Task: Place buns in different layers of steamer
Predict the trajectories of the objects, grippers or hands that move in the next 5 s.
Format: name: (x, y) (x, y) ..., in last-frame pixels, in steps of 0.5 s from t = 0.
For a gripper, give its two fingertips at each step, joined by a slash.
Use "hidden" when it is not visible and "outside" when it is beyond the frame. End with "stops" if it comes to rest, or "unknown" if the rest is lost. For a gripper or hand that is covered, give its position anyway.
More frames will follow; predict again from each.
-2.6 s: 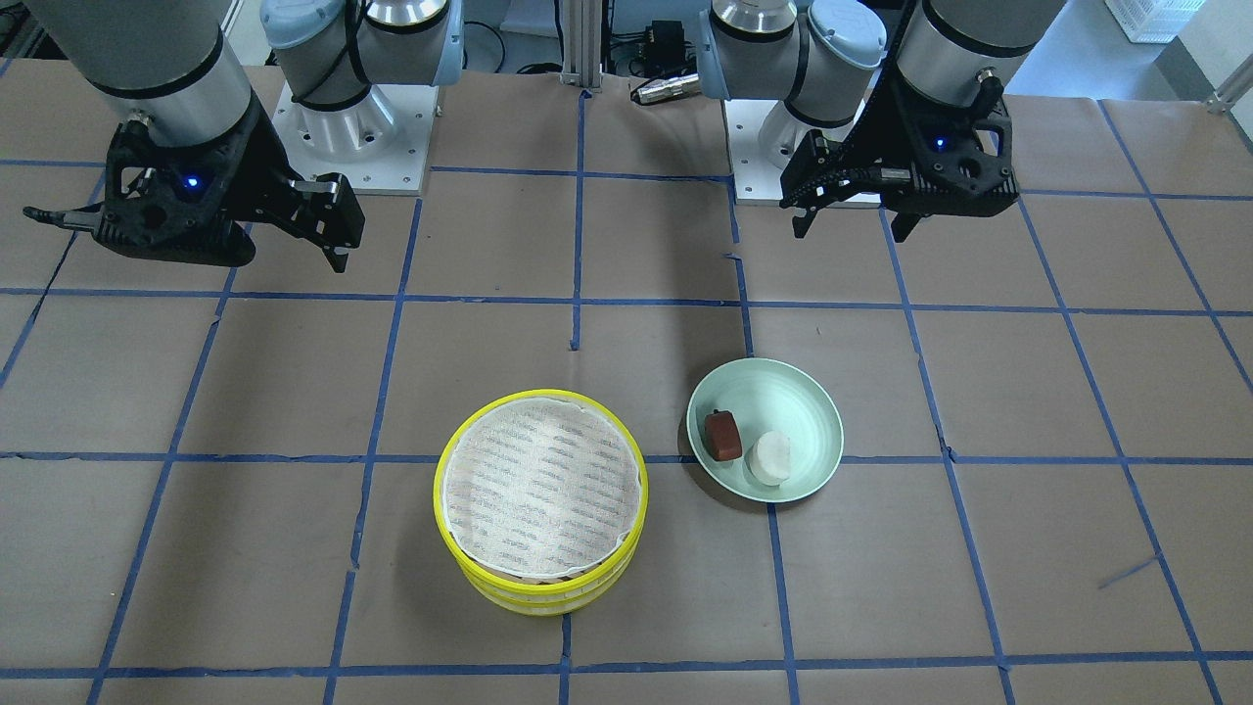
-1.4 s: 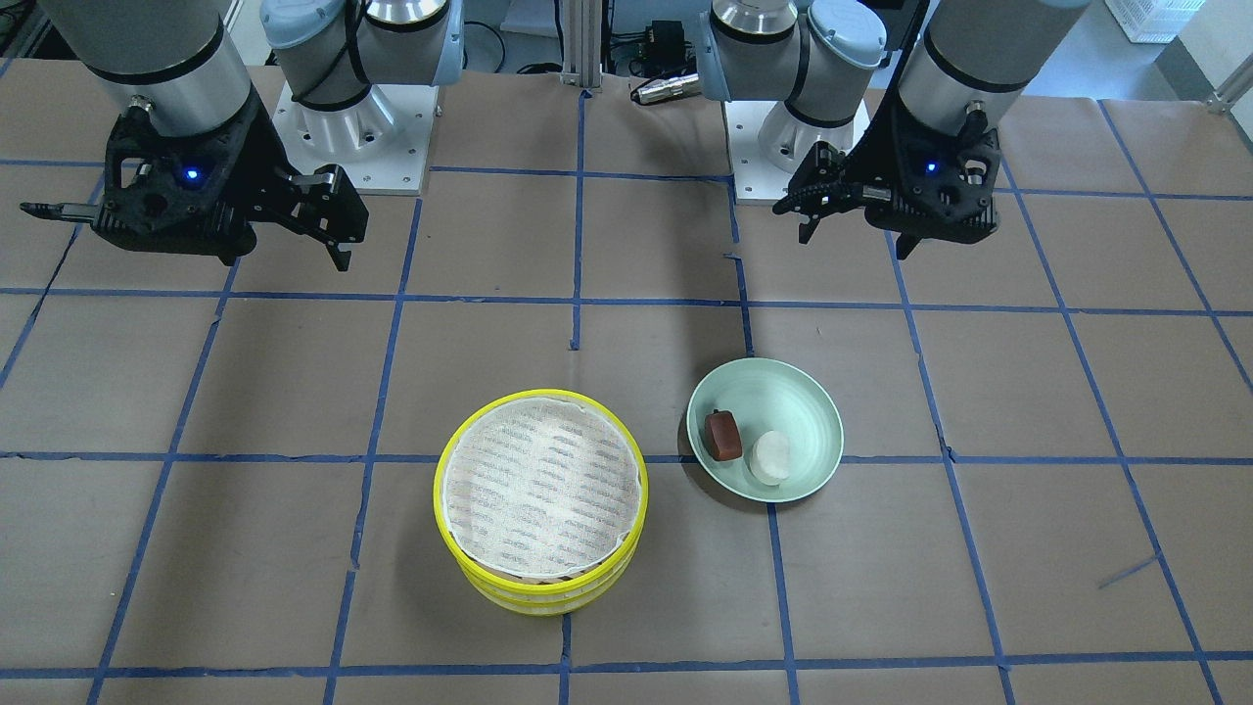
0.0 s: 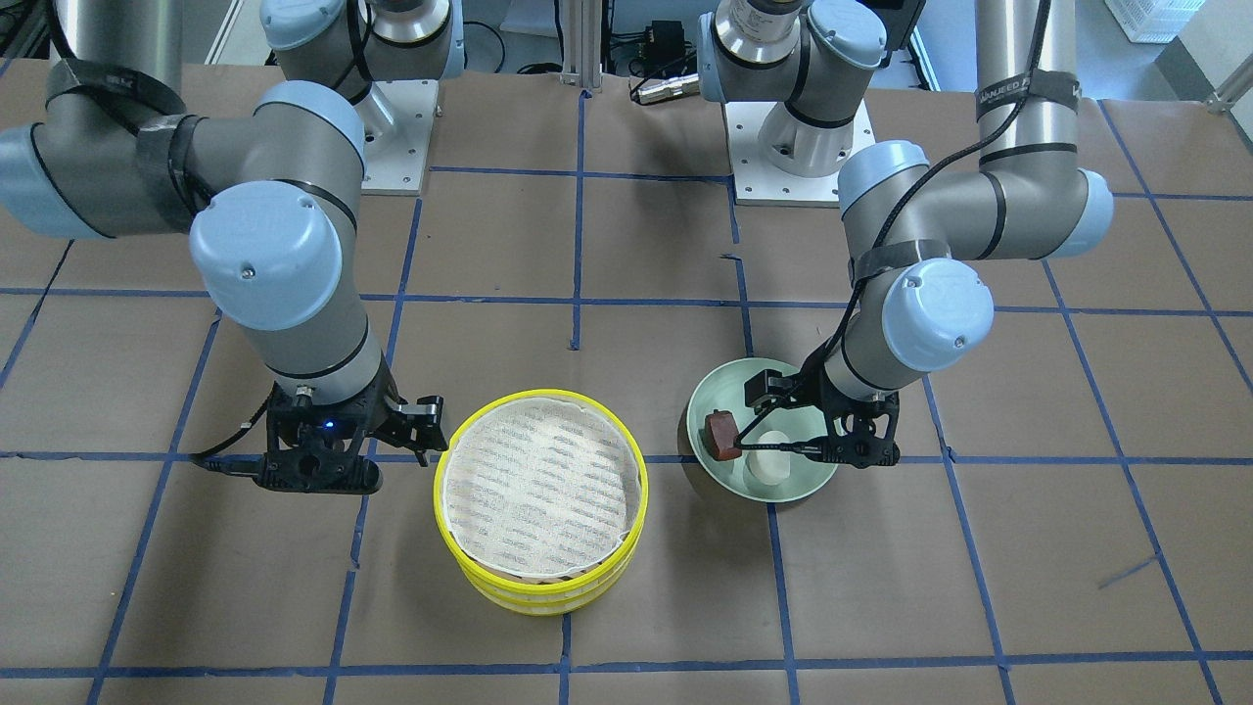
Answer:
yellow-rimmed steamer layer: (540, 492) (537, 493) (534, 495) (531, 497) (505, 487) (460, 481) (379, 485) (334, 487) (333, 486) (340, 486) (367, 487)
white bun: (771, 458) hidden hidden hidden hidden (679, 409) hidden hidden (585, 482) stops
robot's left gripper: (828, 412)/(760, 408) (819, 446)/(755, 445) (789, 449)/(769, 450) (773, 440)/(770, 440) (696, 392)/(692, 392) (663, 393)/(659, 393) (589, 462)/(585, 463) (593, 465)/(548, 470) (612, 457)/(535, 466) (595, 453)/(520, 464) (652, 467)/(572, 467)
robot's right gripper: (424, 455)/(346, 452) (461, 474)/(386, 471) (458, 492)/(391, 490) (429, 490)/(421, 490) (408, 471)/(400, 470) (288, 463)/(280, 463) (234, 474)/(226, 473) (235, 475)/(227, 474) (235, 472)/(228, 471) stops

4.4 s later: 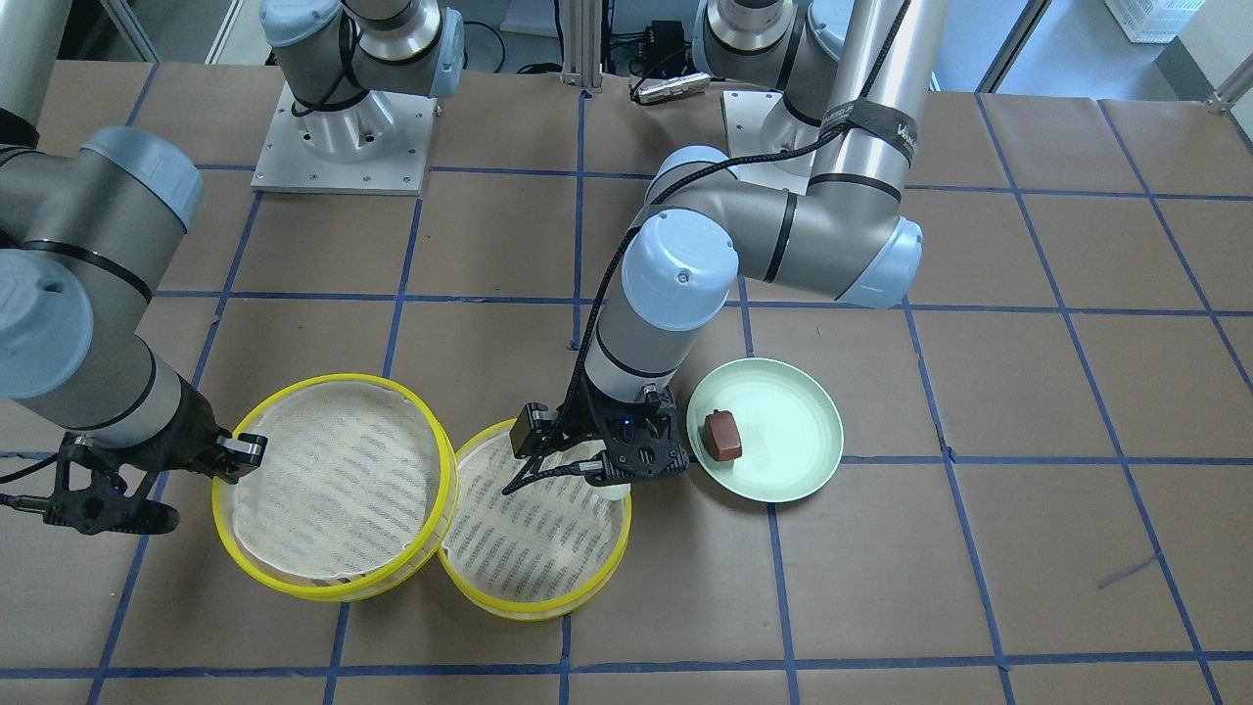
yellow-rimmed steamer layer: (333, 486) (360, 487) (387, 487) (444, 490) (507, 493) (517, 494) stops
brown bun: (722, 435) hidden hidden hidden hidden hidden hidden (691, 444) (673, 428) stops
robot's left gripper: (602, 455)/(526, 466) (617, 459)/(539, 462) (735, 458)/(660, 455) (754, 429)/(689, 428) (736, 437)/(705, 438) (732, 453)/(725, 453) (717, 438)/(709, 438) (692, 433)/(685, 433) (676, 418)/(671, 418) stops
robot's right gripper: (236, 471)/(229, 470) (240, 470)/(232, 470) (283, 464)/(276, 462) (372, 459)/(365, 457) (417, 459)/(410, 457) (429, 464)/(422, 462) stops

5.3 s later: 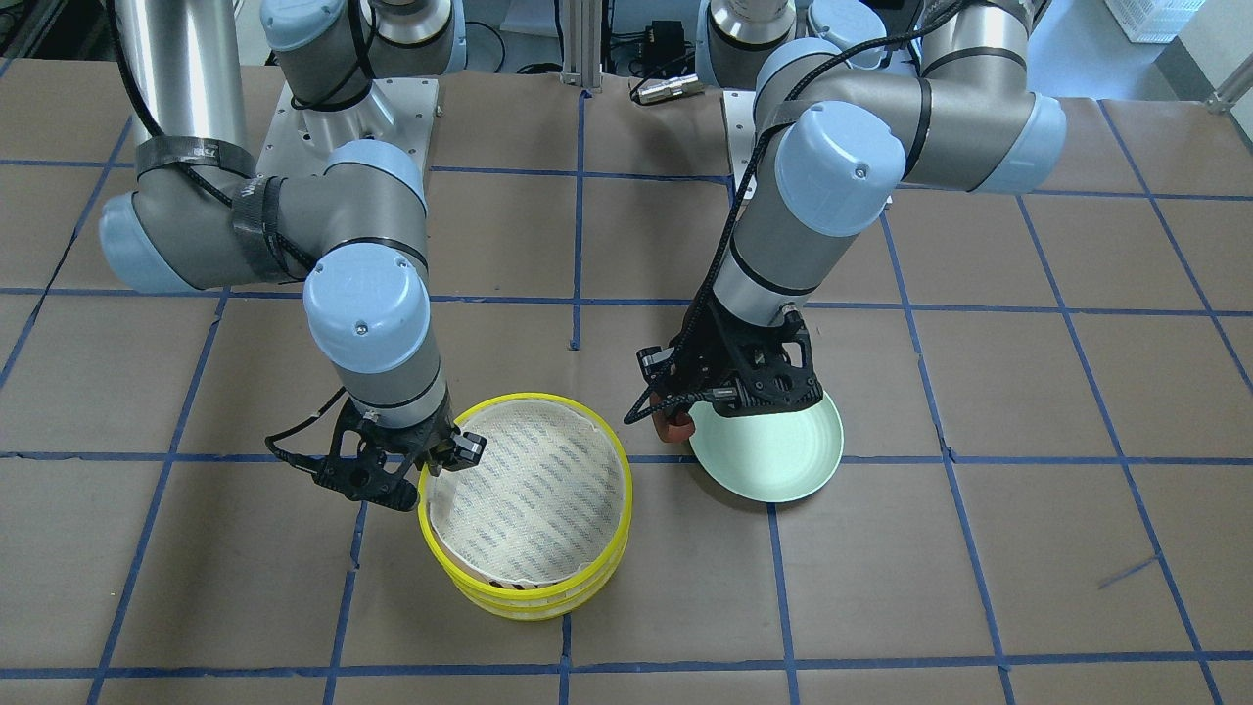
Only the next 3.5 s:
brown bun: (671, 421) (627, 419) (579, 426) (557, 449) (535, 473) (527, 482) stops
robot's left gripper: (675, 410)/(669, 411) (638, 412)/(633, 413) (587, 421)/(565, 427) (608, 413)/(539, 433) (662, 417)/(581, 419) (816, 344)/(734, 338) (892, 255)/(808, 255) (901, 241)/(816, 241)
robot's right gripper: (438, 465)/(424, 460) (415, 446)/(345, 432) (349, 342)/(251, 328) (324, 280)/(220, 267) (342, 282)/(240, 272) (347, 274)/(244, 270) (347, 255)/(243, 252) (346, 255)/(242, 251)

